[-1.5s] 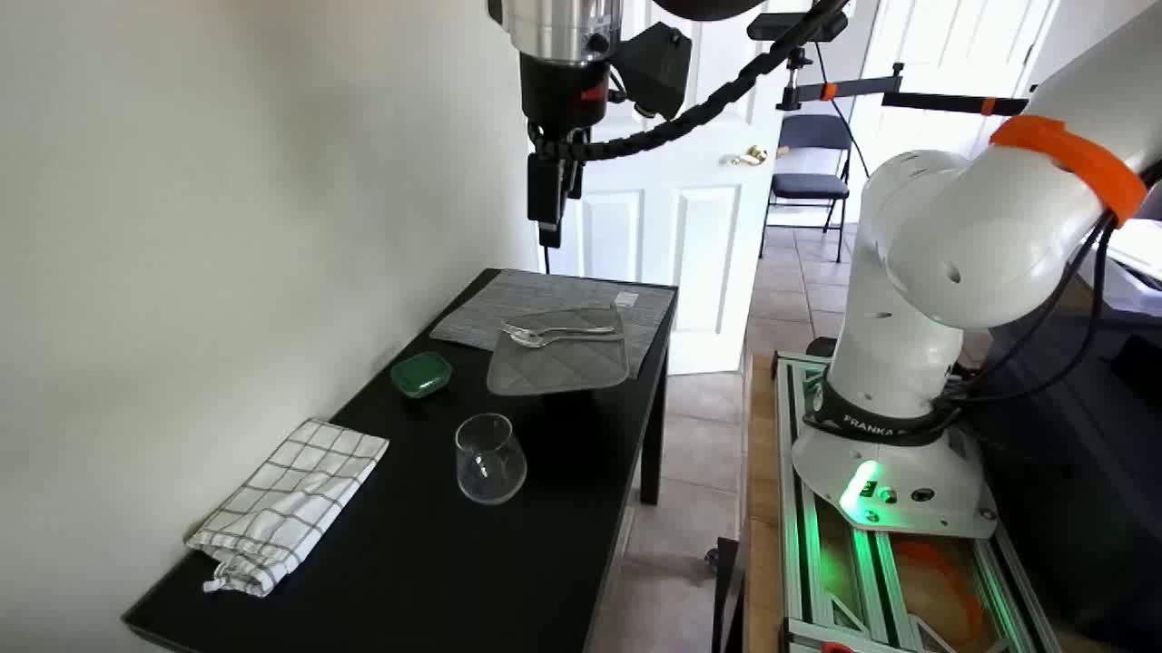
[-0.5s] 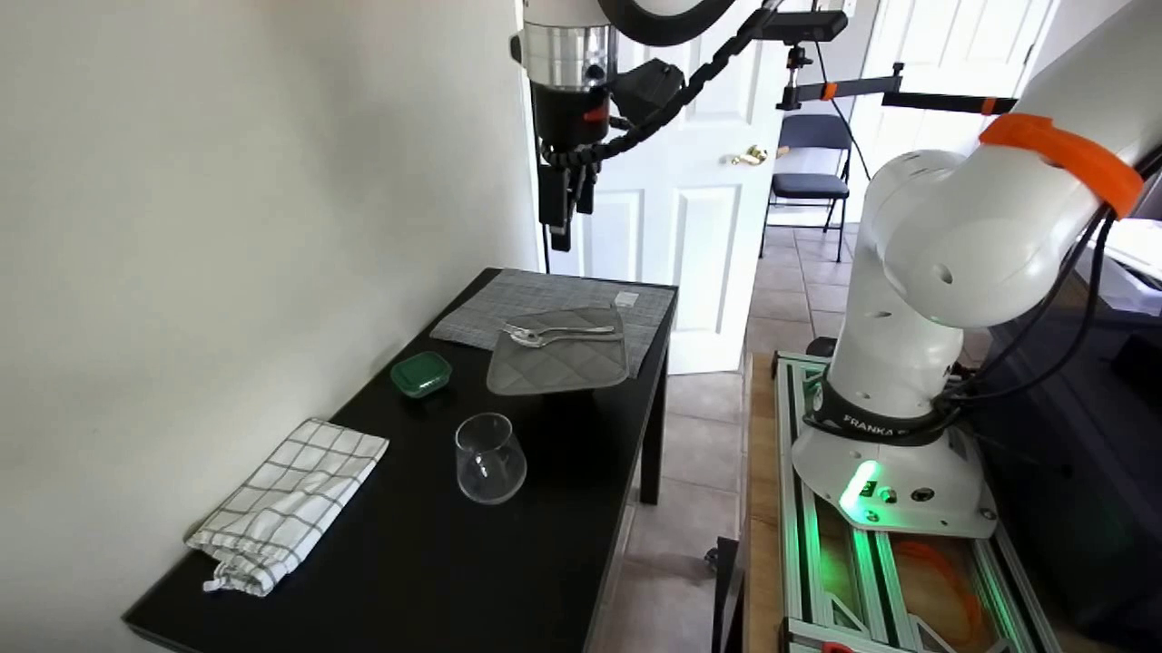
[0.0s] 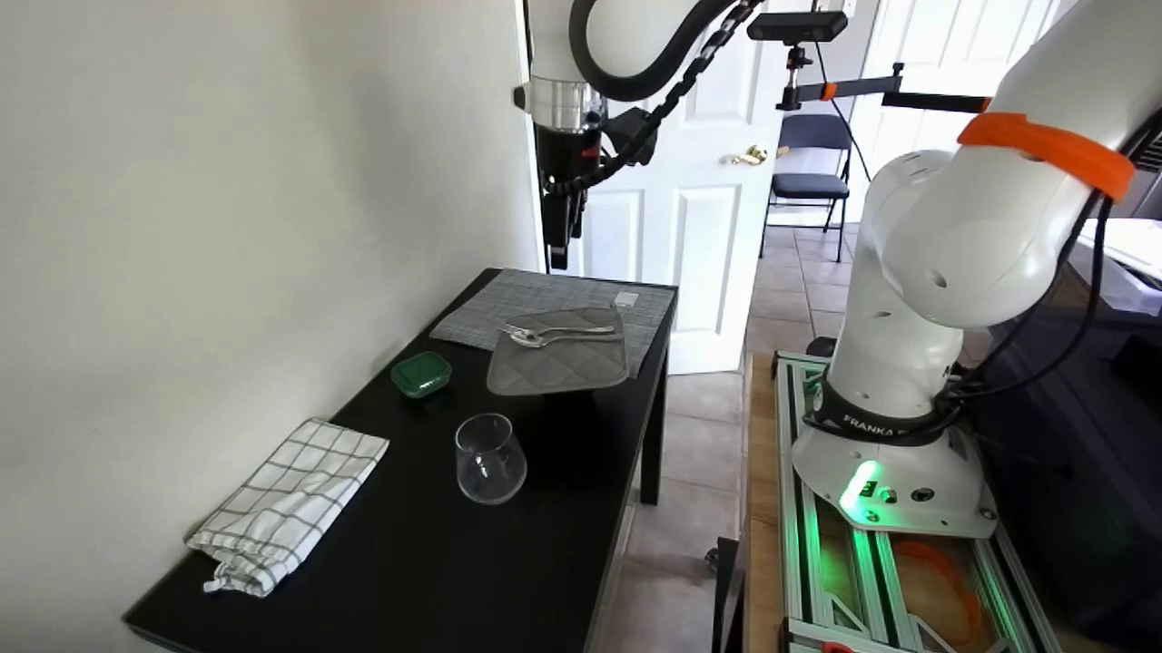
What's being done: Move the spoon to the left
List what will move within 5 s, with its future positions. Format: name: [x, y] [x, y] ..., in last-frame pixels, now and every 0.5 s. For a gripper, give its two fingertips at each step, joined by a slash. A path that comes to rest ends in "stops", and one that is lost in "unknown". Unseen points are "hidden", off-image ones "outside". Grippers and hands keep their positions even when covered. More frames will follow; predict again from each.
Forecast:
gripper: [572, 237]/[561, 267] [566, 261]/[562, 292] [569, 277]/[566, 307] [562, 284]/[558, 315] [562, 294]/[557, 325] [565, 304]/[561, 328] [563, 300]/[558, 329] [557, 309]/[553, 331] [555, 312]/[552, 333] [553, 320]/[551, 332] [553, 325]/[552, 328]

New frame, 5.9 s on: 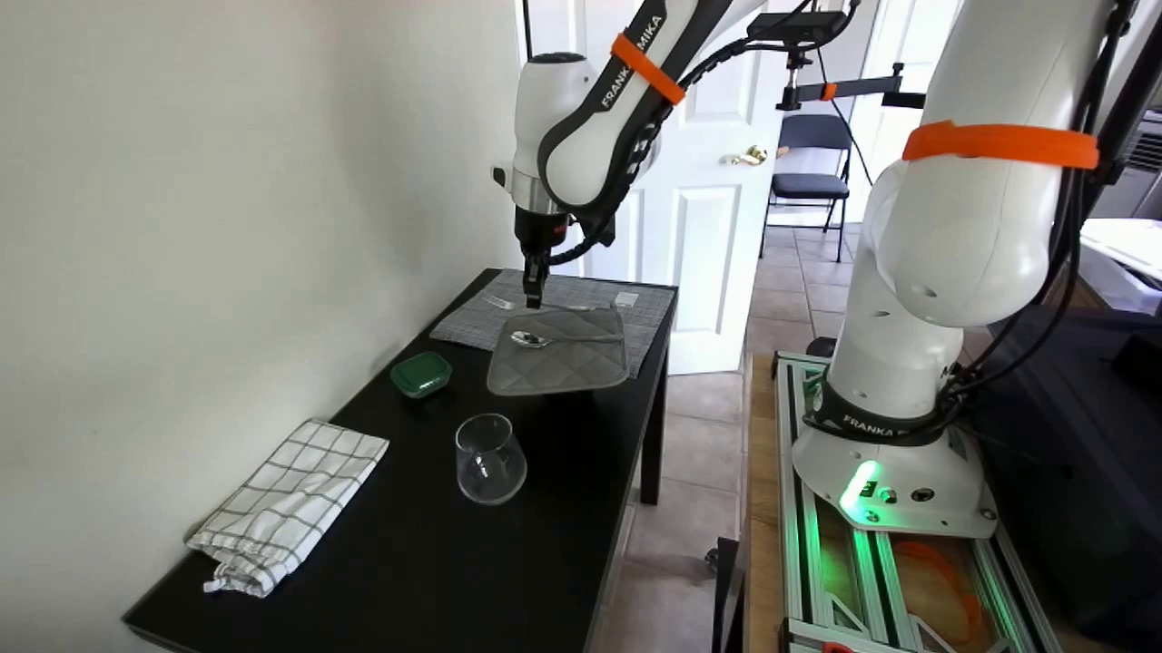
silver fork: [537, 305] [531, 304] [531, 311] [547, 330] [553, 336] [549, 339] [549, 343] [550, 345] stops
gripper: [534, 304]/[533, 307] [523, 296]/[523, 298] [526, 309]/[526, 311] [544, 329]/[544, 332] [549, 335]/[550, 338] [543, 336]/[543, 339] [545, 343]/[545, 345] [547, 346]/[547, 349] [547, 346]/[547, 349] [548, 344]/[548, 350] [548, 330]/[549, 357]

